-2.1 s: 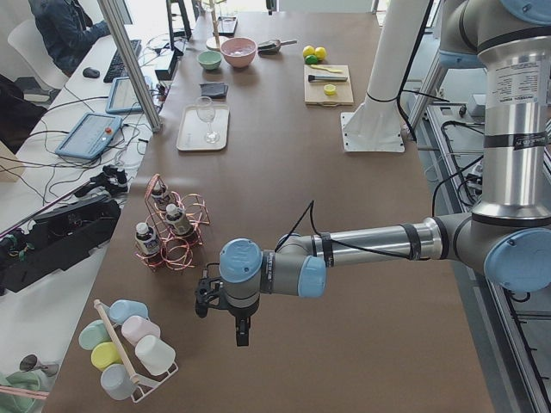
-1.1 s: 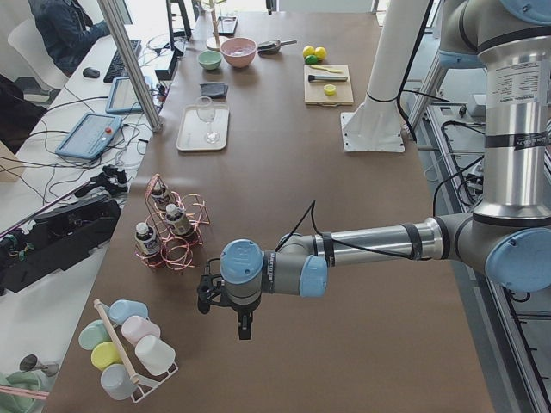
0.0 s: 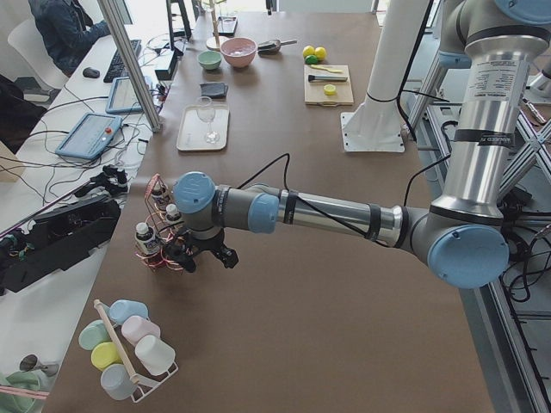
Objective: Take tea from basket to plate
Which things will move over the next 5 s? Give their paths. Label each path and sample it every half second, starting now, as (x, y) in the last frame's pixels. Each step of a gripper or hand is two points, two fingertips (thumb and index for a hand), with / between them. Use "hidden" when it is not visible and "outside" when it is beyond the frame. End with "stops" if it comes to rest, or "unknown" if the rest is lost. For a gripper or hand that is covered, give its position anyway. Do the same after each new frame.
copper wire basket: (174, 229) (174, 229) (174, 229) (174, 229) (174, 229) (174, 229) (174, 229) (174, 229) (174, 229) (180, 225) (208, 198)
white-capped tea bottle: (164, 202) (164, 202) (164, 202) (164, 202) (164, 202) (164, 202) (164, 202) (164, 202) (165, 203) (171, 197) (195, 171)
white-capped tea bottle: (150, 244) (150, 244) (150, 244) (150, 244) (150, 244) (150, 244) (150, 244) (150, 244) (150, 244) (156, 240) (186, 214)
white-capped tea bottle: (182, 225) (182, 225) (182, 225) (182, 225) (182, 225) (182, 225) (182, 225) (182, 225) (182, 225) (189, 220) (217, 192)
hand on the left: outside outside outside outside outside outside (90, 15)/(93, 9) (90, 65)/(95, 62) (91, 67)/(98, 69) stops
hand on the right: outside outside outside outside outside outside outside (123, 36)/(132, 35) (117, 42)/(125, 42) (114, 45)/(121, 46) (114, 45)/(121, 46)
robot's left gripper: (227, 265)/(204, 247) (215, 241)/(186, 231) (203, 223)/(172, 217) (178, 208)/(147, 201) (174, 199)/(145, 190) (172, 198)/(143, 190) (166, 200)/(137, 194) (169, 196)/(140, 192) (168, 196)/(147, 193) (160, 194)/(154, 193) (193, 154)/(186, 153)

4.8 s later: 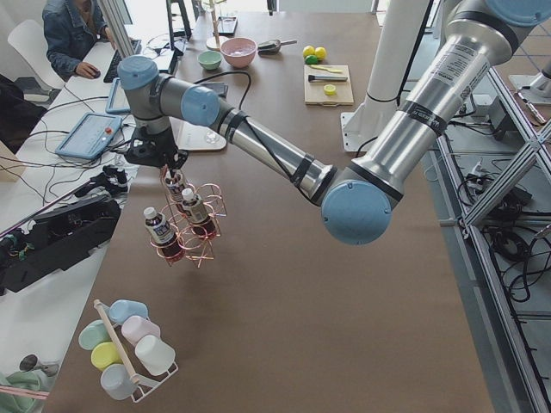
copper wire basket: (188, 220) (238, 164) (264, 137) (288, 112) (290, 110) (287, 114) (287, 117) (286, 117) (285, 118) stops
white-capped tea bottle: (177, 190) (223, 143) (249, 118) (274, 93) (276, 92) (274, 96) (273, 102) stops
white-capped tea bottle: (164, 235) (221, 182) (249, 151) (275, 123) (278, 120) (276, 124) (276, 127) (274, 127) (273, 128) stops
white-capped tea bottle: (198, 214) (246, 159) (272, 131) (296, 105) (298, 103) (296, 108) (295, 111) (294, 112) stops
robot's left gripper: (174, 176)/(167, 175) (223, 127)/(217, 127) (266, 87)/(261, 87) (287, 69)/(282, 70) (289, 71)/(284, 71) (285, 80)/(280, 80) (281, 83)/(276, 83) (281, 81)/(277, 81) (284, 79)/(279, 80) (281, 84)/(276, 85) (282, 84)/(277, 84)
robot's right gripper: (272, 16)/(274, 8) (272, 16)/(273, 8) (272, 15)/(273, 8) (272, 16)/(274, 8) (272, 15)/(273, 8) (272, 15)/(273, 8) (272, 15)/(273, 8) (270, 14)/(271, 7) (267, 13)/(267, 6) (266, 22)/(262, 18) (266, 36)/(257, 33)

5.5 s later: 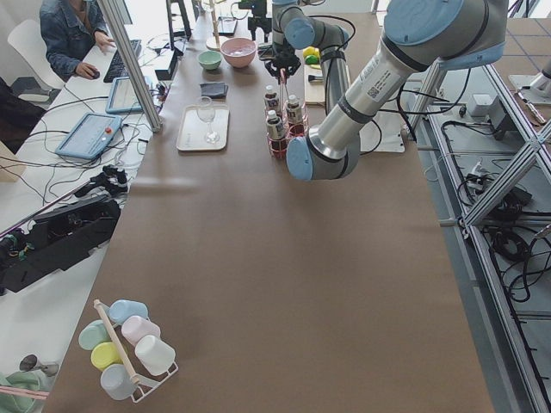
robot's right gripper: (267, 43)/(255, 41) (269, 54)/(256, 53) (279, 63)/(265, 64) (287, 71)/(272, 72) (283, 82)/(269, 81) (281, 90)/(267, 87) (282, 89)/(267, 85) (288, 94)/(273, 88) (286, 91)/(271, 85) (279, 87)/(265, 81) (281, 89)/(267, 84)

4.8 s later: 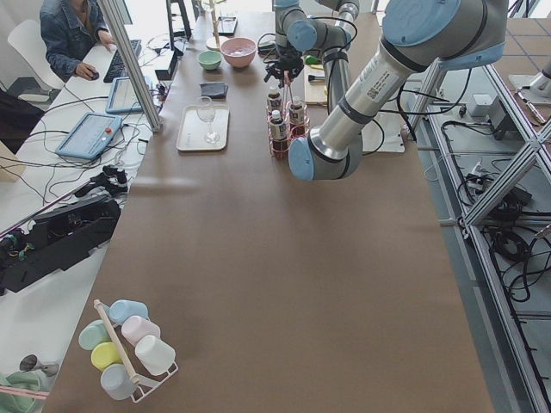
copper wire basket: (288, 122) (288, 122) (288, 122) (288, 122) (288, 122) (288, 122) (288, 122) (288, 122) (288, 122) (275, 130) (258, 140)
white-capped tea bottle: (274, 106) (274, 106) (274, 106) (274, 106) (274, 105) (273, 102) (271, 97) (266, 86) (261, 76) hidden hidden
white-capped tea bottle: (277, 132) (277, 132) (277, 132) (277, 132) (277, 132) (278, 132) (278, 133) (278, 133) (278, 133) (262, 142) (240, 154)
white-capped tea bottle: (296, 117) (296, 117) (296, 117) (296, 117) (296, 117) (296, 117) (296, 117) (296, 117) (295, 116) (283, 124) (267, 136)
robot's left gripper: (288, 87)/(284, 87) (288, 87)/(283, 87) (288, 87)/(284, 88) (288, 87)/(284, 88) (288, 87)/(284, 88) (288, 87)/(284, 88) (288, 87)/(284, 88) (288, 87)/(284, 88) (289, 86)/(284, 86) (279, 81)/(274, 81) (256, 94)/(250, 94)
robot's right gripper: (279, 88)/(266, 82) (281, 91)/(268, 85) (278, 92)/(269, 88) (277, 92)/(268, 89) (276, 93)/(268, 89) (274, 90)/(269, 88) (269, 79)/(264, 77) (265, 65)/(259, 63) (256, 52)/(251, 51) (245, 55)/(240, 53) (226, 53)/(223, 51)

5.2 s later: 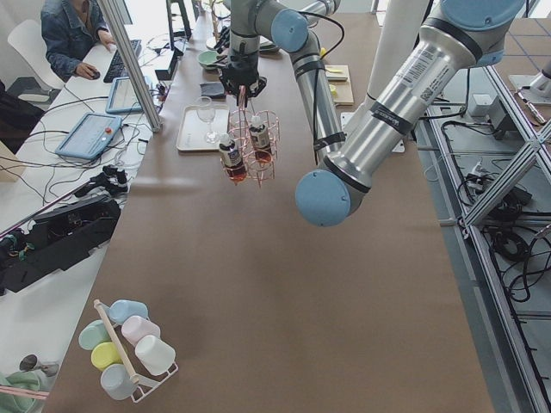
copper wire basket: (251, 144) (230, 183) (209, 222) (190, 247) (177, 243) (164, 239) (166, 242) (170, 245) (173, 245) stops
white-capped tea bottle: (232, 158) (207, 198) (182, 237) (161, 262) (149, 259) (138, 257) (141, 261) (145, 265) (148, 265) stops
white-capped tea bottle: (261, 140) (240, 180) (218, 219) (200, 244) (188, 240) (176, 236) (178, 239) (181, 242) stops
robot's left gripper: (244, 109)/(238, 108) (217, 165)/(211, 163) (195, 210)/(188, 208) (176, 219)/(169, 218) (159, 220)/(152, 220) (152, 212)/(145, 212) (147, 224)/(141, 223) (146, 221)/(140, 221) (163, 213)/(138, 210) (191, 205)/(162, 197) (226, 226)/(200, 208)
robot's right gripper: (217, 53)/(215, 50) (200, 57)/(199, 54) (197, 68)/(197, 64) (200, 76)/(199, 72) (203, 80)/(203, 76) (205, 82)/(205, 76) (209, 81)/(207, 70) (214, 72)/(210, 63) (226, 66)/(221, 59) (238, 66)/(234, 59) (247, 60)/(245, 53)

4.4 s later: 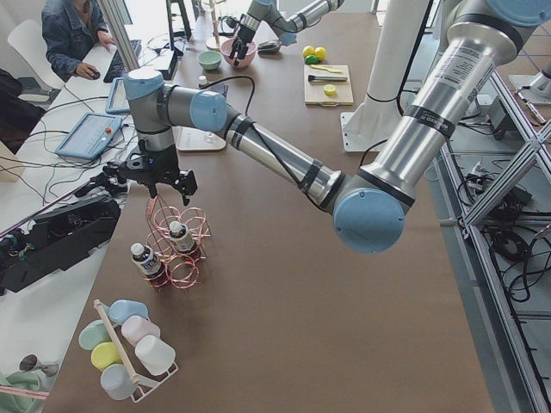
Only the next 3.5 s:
hand on the left: (92, 69)/(98, 73) (92, 69)/(98, 73) (92, 69)/(98, 73) (92, 69)/(98, 73) (92, 69)/(98, 73) (99, 65)/(105, 69) (107, 59)/(114, 63) (115, 54)/(122, 58)
robot's left gripper: (185, 205)/(155, 198) (219, 221)/(194, 204) (261, 269)/(241, 244) (278, 297)/(266, 265) (275, 303)/(271, 268) (273, 299)/(272, 265) (273, 295)/(273, 261) (272, 289)/(274, 257)
robot's right gripper: (235, 66)/(231, 60) (246, 62)/(244, 55) (252, 50)/(251, 42) (260, 29)/(260, 22) (268, 22)/(269, 15) (271, 22)/(272, 15) (270, 18)/(270, 11) (271, 17)/(273, 10)

